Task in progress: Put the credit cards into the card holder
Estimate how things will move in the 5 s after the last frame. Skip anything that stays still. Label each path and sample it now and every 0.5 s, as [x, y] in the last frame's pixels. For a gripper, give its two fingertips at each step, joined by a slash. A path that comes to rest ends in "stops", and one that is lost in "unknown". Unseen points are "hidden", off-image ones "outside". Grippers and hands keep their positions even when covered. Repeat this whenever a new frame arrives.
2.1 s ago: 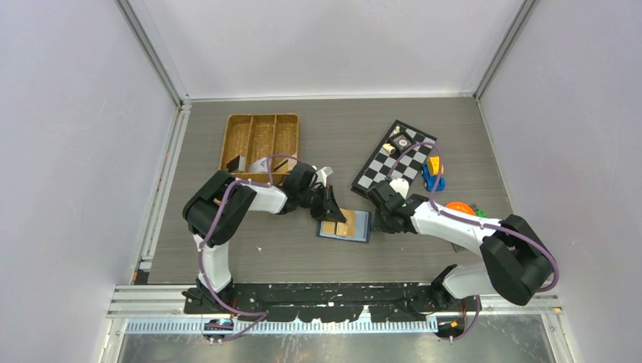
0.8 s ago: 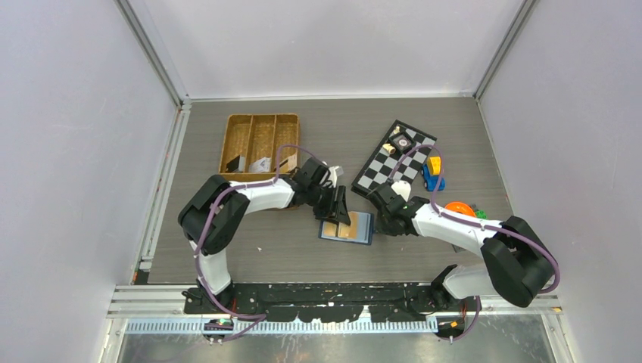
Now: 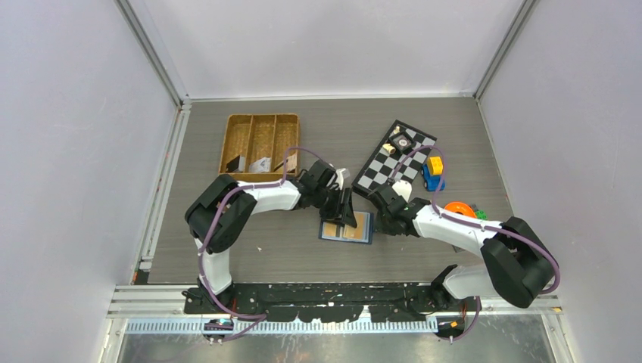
robot's left gripper: [346, 226]/[356, 225] [350, 226]/[360, 226] [345, 218]/[362, 219] [326, 218]/[345, 220] [324, 222]/[340, 225] [324, 224]/[336, 226] [326, 226]/[328, 226] [327, 226]/[328, 226] [324, 225]/[330, 226] [334, 217]/[344, 219] [349, 224]/[358, 225]
robot's right gripper: [378, 227]/[382, 228] [377, 226]/[381, 227] [378, 224]/[391, 229] [372, 226]/[381, 230] [367, 231]/[372, 233] [367, 231]/[371, 233] [363, 230]/[367, 232] [360, 229]/[364, 231] [374, 229]/[379, 231] stops

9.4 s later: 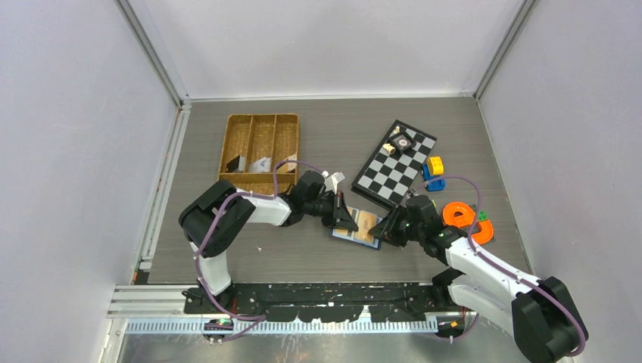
robot's left gripper: [357, 228]/[358, 228] [357, 227]/[358, 227] [357, 226]/[357, 226] [356, 227]/[356, 227] [350, 233]/[352, 233] [347, 232]/[354, 231] [336, 226]/[348, 227] [319, 226]/[334, 229] [324, 228]/[332, 229] [325, 234]/[336, 236] [339, 223]/[349, 226]

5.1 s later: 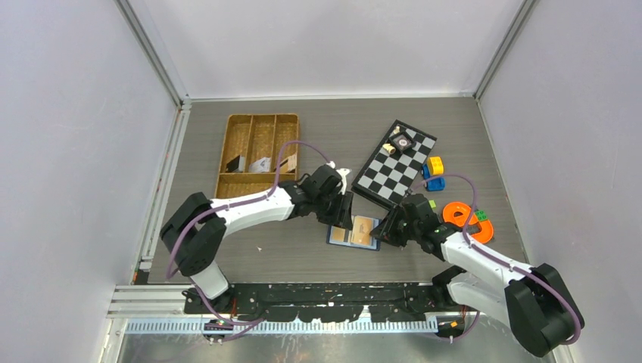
orange credit card: [362, 231] [362, 231] [362, 230] [362, 229] [363, 229] [361, 228] [352, 228] [341, 228] stops
robot's left gripper: [341, 225]/[351, 227] [345, 232]/[353, 234] [348, 233]/[352, 234] [350, 235]/[351, 235] [353, 234]/[353, 234] [348, 231]/[353, 232] [327, 217]/[336, 219] [303, 213]/[315, 214] [284, 207]/[302, 209] [271, 175]/[295, 176] [282, 167]/[304, 169]
robot's right gripper: [371, 233]/[376, 236] [371, 233]/[375, 235] [369, 233]/[372, 235] [364, 232]/[368, 235] [361, 231]/[365, 233] [363, 230]/[365, 231] [352, 229]/[355, 230] [337, 228]/[346, 230] [333, 222]/[350, 224] [365, 200]/[386, 205] [370, 205]/[390, 210]

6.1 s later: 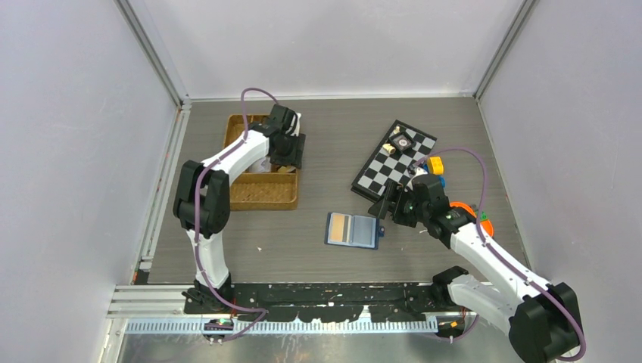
orange credit card: [287, 164] [287, 165] [288, 165] [288, 165] [289, 165] hidden hidden [295, 171] [327, 204] [345, 231] [361, 231]
robot's left gripper: [288, 165]/[301, 167] [290, 165]/[297, 166] [291, 165]/[297, 165] [293, 168]/[301, 168] [294, 169]/[304, 169] [298, 169]/[304, 169] [293, 168]/[295, 168] [285, 160]/[286, 160] [323, 208]/[324, 209] [340, 231]/[340, 232] [336, 218]/[344, 229]
robot's right gripper: [370, 211]/[390, 216] [370, 213]/[389, 218] [370, 213]/[389, 218] [370, 213]/[389, 218] [369, 213]/[388, 219] [369, 213]/[388, 219] [369, 213]/[388, 219] [369, 208]/[389, 212] [359, 210]/[371, 208] [346, 233]/[352, 230] [353, 227]/[353, 227]

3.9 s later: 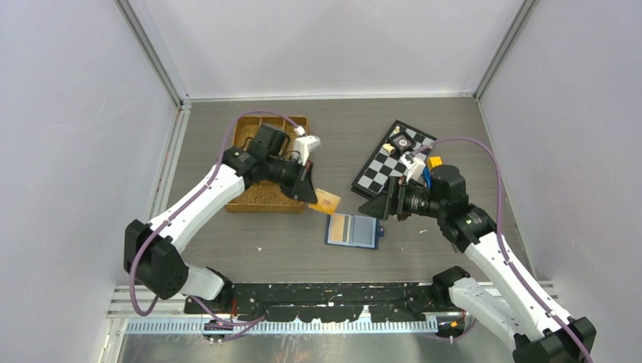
orange credit card: [325, 202] [343, 228] [359, 233] [374, 222] [370, 225] [364, 225] [361, 227] [360, 227] [359, 227] [356, 227] [352, 228]
robot's left gripper: [317, 201]/[318, 201] [340, 232]/[340, 233] [338, 221]/[344, 229] [316, 214]/[334, 219] [316, 226]/[336, 227] [319, 227]/[336, 228] [320, 227]/[333, 228] [321, 227]/[332, 228] stops
robot's right gripper: [360, 209]/[374, 207] [347, 231]/[353, 228] [352, 229]/[352, 229] [375, 219]/[375, 219] [372, 221]/[372, 221] [364, 221]/[364, 221] [361, 224]/[361, 224] [360, 224]/[360, 224] [359, 223]/[359, 223] [357, 224]/[357, 224] [354, 225]/[355, 225]

